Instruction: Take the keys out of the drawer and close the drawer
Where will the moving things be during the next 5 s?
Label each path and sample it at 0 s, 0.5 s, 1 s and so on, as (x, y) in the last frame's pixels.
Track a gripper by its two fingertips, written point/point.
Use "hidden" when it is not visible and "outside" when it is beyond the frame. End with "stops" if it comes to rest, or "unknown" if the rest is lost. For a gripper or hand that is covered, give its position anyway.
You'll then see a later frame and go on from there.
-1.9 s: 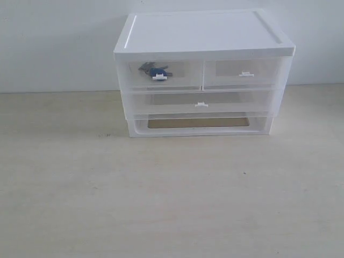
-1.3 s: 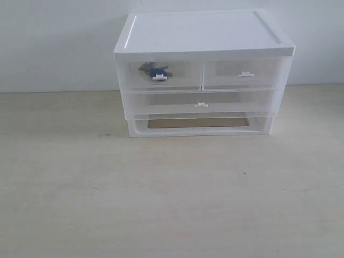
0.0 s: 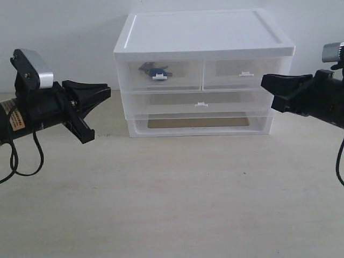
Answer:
robot's left gripper: (107, 88)/(109, 90) (121, 84)/(132, 100) (135, 72)/(146, 91) (156, 69)/(162, 89) (161, 76)/(161, 84) (161, 77)/(161, 79) (169, 98)/(169, 100) (162, 74)/(165, 94) (161, 74)/(160, 88) (162, 72)/(161, 86) (161, 77)/(160, 80)
robot's right gripper: (261, 79)/(261, 79) (259, 72)/(259, 72) (261, 79)/(261, 79) stops

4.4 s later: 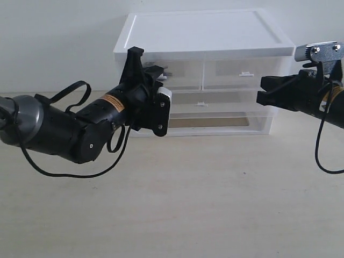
keys with blue fob: (155, 71) (155, 71) (153, 81) (153, 97) (155, 99) (156, 100) stops
small clear plastic drawer: (161, 75) (161, 75) (154, 83) (156, 94) (158, 94) stops
robot's left gripper: (160, 70)/(159, 85) (160, 77)/(160, 80) (157, 93)/(157, 95) (161, 112)/(161, 114) (174, 102)/(176, 128) (144, 83)/(167, 110) (147, 30)/(172, 35) (130, 51)/(151, 58) (150, 73)/(169, 85) (152, 82)/(169, 95) (151, 89)/(168, 101)

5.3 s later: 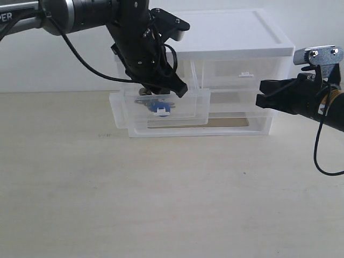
keys with blue fob: (156, 102) (148, 101) (150, 101) (150, 102) (148, 103) (146, 102) (144, 98) (141, 101) (140, 103) (140, 104) (142, 110)
robot's left gripper: (154, 90)/(168, 99) (161, 85)/(163, 86) (153, 66)/(158, 70) (152, 83)/(171, 100) (152, 86)/(166, 97) (156, 89)/(158, 91) (155, 71)/(157, 73) (164, 50)/(166, 52) (157, 61)/(166, 69) (162, 94)/(164, 95) (170, 109)/(171, 111)

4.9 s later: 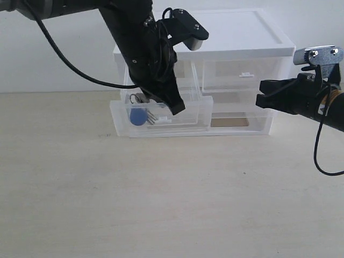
keys with blue fob: (142, 110) (142, 112) (142, 113) (133, 114) stops
small clear plastic drawer: (161, 101) (162, 103) (162, 103) (151, 103) (146, 104) stops
robot's left gripper: (168, 106)/(169, 108) (158, 110)/(159, 112) (158, 109)/(159, 111) (137, 85)/(156, 106) (144, 102)/(147, 107) (159, 92)/(160, 94) (160, 70)/(162, 72) (66, 50)/(68, 52) outside outside outside
robot's right gripper: (261, 84)/(261, 84) (261, 84)/(261, 84) (261, 84)/(261, 84) (261, 84)/(261, 84) (261, 84)/(261, 84) (261, 84)/(261, 84) (261, 84)/(261, 84) (254, 80)/(254, 80) stops

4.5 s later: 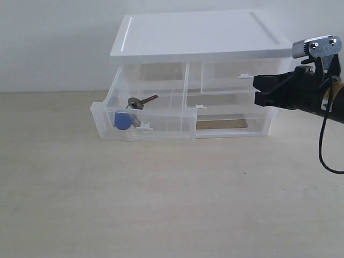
robot's right gripper: (254, 81)/(254, 81) (254, 81)/(254, 81) (254, 80)/(254, 80) (254, 80)/(254, 80) (254, 80)/(254, 80) (254, 80)/(254, 80) (229, 80)/(229, 80) outside outside (174, 20)/(198, 1) (135, 61)/(155, 43)

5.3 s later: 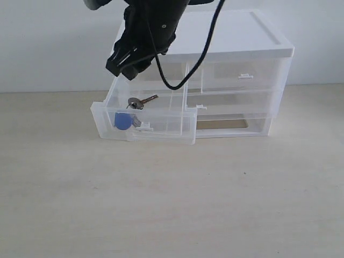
keys with blue fob: (131, 114) (131, 114) (130, 113) (129, 113) (132, 114) (139, 112) (145, 111) (153, 111) (167, 99) (167, 99) (169, 101)
small clear plastic drawer: (146, 104) (146, 104) (147, 105) (146, 105) (146, 105) (149, 106) (151, 107) (152, 107) (152, 107) (152, 107) (155, 107)
robot's right gripper: (125, 79)/(142, 62) (119, 109)/(132, 92) (135, 100)/(135, 100) (116, 108)/(123, 99) (124, 116)/(137, 102) (173, 93)/(173, 93) (123, 104)/(140, 88) (151, 100)/(153, 98) (157, 87)/(157, 86) (150, 99)/(173, 80) (153, 108)/(175, 92)

